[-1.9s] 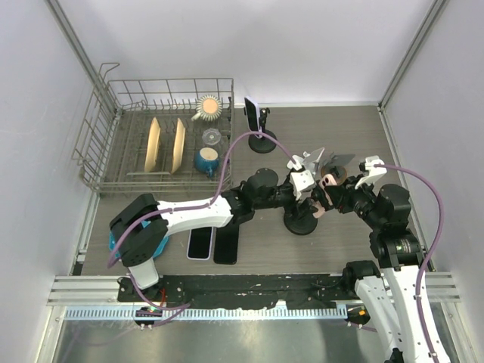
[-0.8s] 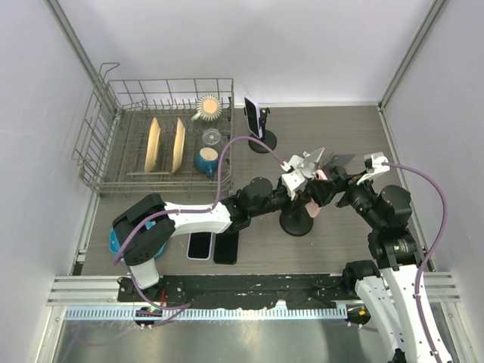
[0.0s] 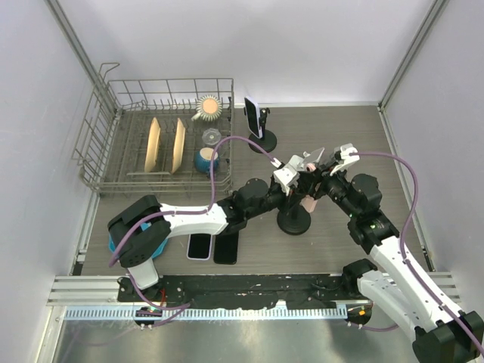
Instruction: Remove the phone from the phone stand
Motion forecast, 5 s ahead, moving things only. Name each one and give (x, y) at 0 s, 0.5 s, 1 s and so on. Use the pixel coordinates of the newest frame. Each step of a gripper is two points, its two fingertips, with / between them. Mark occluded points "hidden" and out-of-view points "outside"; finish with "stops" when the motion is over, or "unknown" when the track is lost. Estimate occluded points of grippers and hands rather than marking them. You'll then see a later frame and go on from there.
pink-cased phone: (310, 188) (309, 188) (311, 193) (311, 195) (307, 194) (303, 195) (300, 196) (297, 199) (324, 207) (329, 202) (331, 201)
black round-base phone stand: (296, 207) (295, 207) (296, 212) (296, 215) (294, 216) (290, 217) (285, 218) (279, 218) (266, 204) (269, 195) (275, 178)
robot's left gripper: (304, 193)/(304, 193) (302, 193)/(302, 193) (304, 197)/(305, 197) (303, 195)/(304, 196) (298, 193)/(299, 193) (293, 193)/(294, 194) (287, 192)/(288, 193) (285, 193)/(286, 194) (266, 181)/(268, 182) (271, 179)/(272, 179) (281, 156)/(283, 156)
robot's right gripper: (297, 173)/(308, 169) (302, 172)/(305, 171) (308, 178)/(311, 178) (309, 179)/(312, 179) (304, 177)/(308, 177) (302, 178)/(305, 178) (301, 179)/(305, 180) (304, 178)/(308, 179) (326, 187)/(330, 188) (330, 181)/(334, 181) (333, 184)/(337, 184)

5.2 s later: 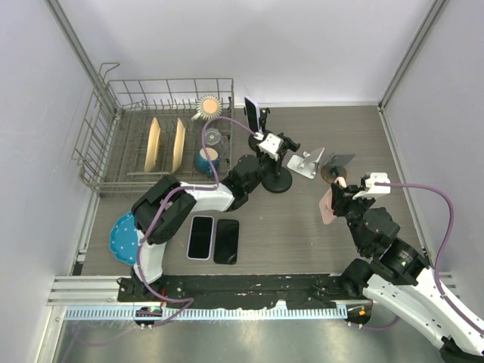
pink-cased phone: (331, 201) (331, 201) (328, 202) (322, 202) (318, 199) (314, 198) (311, 203) (286, 198) (290, 204) (291, 204) (293, 207)
robot's left gripper: (284, 148)/(285, 149) (282, 144)/(290, 149) (265, 143)/(289, 157) (291, 184)/(313, 209) (306, 198)/(325, 222) (311, 200)/(321, 211) (308, 207)/(309, 208) (282, 199)/(284, 200) (288, 204)/(289, 205) (289, 205)/(290, 206) (280, 203)/(293, 210)
robot's right gripper: (333, 184)/(337, 184) (333, 184)/(337, 184) (330, 184)/(334, 184) (327, 184)/(331, 185) (324, 184)/(327, 185) (319, 185)/(322, 186) (317, 179)/(331, 187) (303, 182)/(323, 184) (285, 188)/(306, 187) (280, 190)/(301, 189) (284, 193)/(303, 194)

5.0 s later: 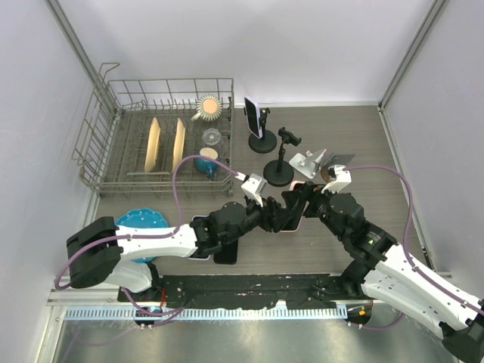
pink-cased phone: (293, 206) (293, 219) (276, 229) (263, 234) (260, 236) (259, 237) (258, 237) (257, 237) (249, 236) stops
robot's left gripper: (281, 203)/(293, 210) (241, 184)/(263, 192) (187, 169)/(214, 179) (176, 172)/(204, 182) stops
robot's right gripper: (283, 193)/(303, 193) (282, 206)/(303, 207) (262, 220)/(284, 219) (249, 224)/(271, 223) (248, 226)/(270, 225) (247, 227)/(270, 225) (243, 227)/(268, 224) (256, 242)/(275, 241) (243, 251)/(260, 248) (254, 229)/(273, 228) (251, 221)/(267, 220)

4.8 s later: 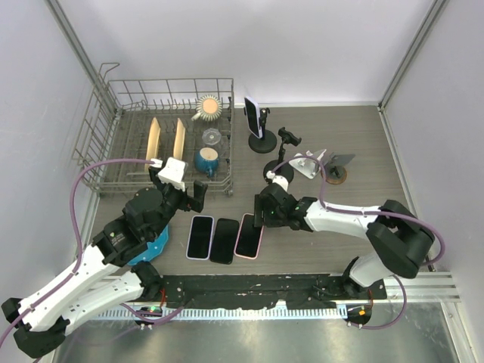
black round-base phone stand: (262, 134) (262, 134) (262, 134) (262, 134) (262, 134) (262, 134) (262, 134) (262, 134) (262, 134) (268, 132) (291, 108)
lavender-cased phone: (253, 117) (253, 117) (253, 117) (253, 117) (253, 117) (253, 117) (253, 117) (253, 117) (253, 117) (260, 114) (285, 91)
robot's left gripper: (179, 173)/(206, 184) (179, 174)/(206, 184) (179, 174)/(206, 184) (178, 174)/(206, 184) (179, 174)/(206, 184) (177, 173)/(204, 184) (169, 172)/(199, 181) stops
robot's right gripper: (254, 221)/(271, 221) (245, 222)/(260, 220) (243, 218)/(258, 215) (241, 217)/(256, 213) (244, 221)/(258, 218) (242, 210)/(261, 205) (258, 129)/(285, 126) (244, 109)/(264, 104) (249, 108)/(253, 107) (257, 104)/(260, 103) (284, 81)/(288, 80)

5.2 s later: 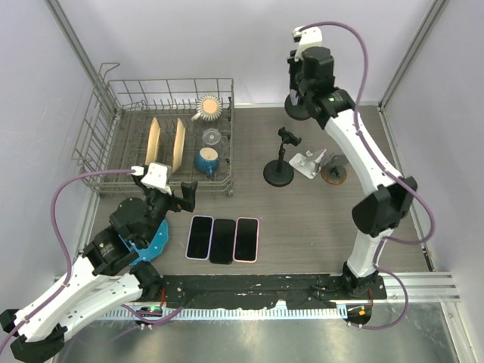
black round-base phone stand: (299, 98) (327, 119) (321, 178) (306, 214) (298, 209) stops
lavender-cased phone: (294, 82) (328, 101) (320, 158) (303, 192) (295, 190) (292, 198) (290, 198) (290, 198) (291, 198) (292, 197) (294, 195)
robot's left gripper: (167, 172)/(197, 181) (167, 172)/(197, 181) (175, 172)/(204, 183) (181, 173)/(209, 186) (184, 174)/(211, 188) (186, 175)/(213, 190) (211, 182)/(235, 195) (258, 195)/(281, 211) (281, 187)/(308, 204) (283, 186)/(307, 201) (296, 191)/(301, 195)
robot's right gripper: (293, 69)/(297, 68) (334, 82)/(339, 81) (321, 157)/(325, 156) (301, 178)/(304, 177) (296, 177)/(299, 176) (288, 176)/(304, 171) (304, 167)/(326, 167) (311, 181)/(334, 182) (317, 186)/(339, 188) stops

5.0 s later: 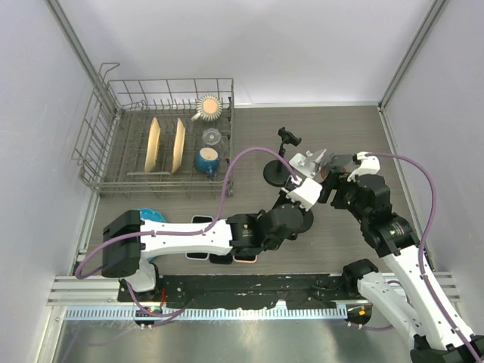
black round-base phone stand: (298, 212) (300, 209) (300, 209) (300, 209) (300, 209) (299, 210) (296, 213) (293, 213) (291, 213) stops
lavender-cased phone: (293, 196) (297, 189) (298, 188) (297, 187) (298, 186) (297, 186) (294, 187) (291, 189) (288, 188) stops
robot's left gripper: (295, 192)/(302, 196) (297, 186)/(301, 189) (294, 182)/(309, 196) (286, 177)/(304, 188) (290, 180)/(303, 187) (297, 183)/(300, 185) (294, 187)/(296, 189) (291, 187)/(293, 189) (288, 186)/(291, 188) (286, 184)/(290, 187) (288, 178)/(296, 184)
robot's right gripper: (318, 186)/(340, 188) (315, 187)/(337, 188) (314, 187)/(336, 188) (314, 189)/(335, 190) (314, 190)/(335, 191) (306, 194)/(326, 193) (299, 197)/(315, 194) (290, 201)/(300, 197) (287, 201)/(295, 197) stops

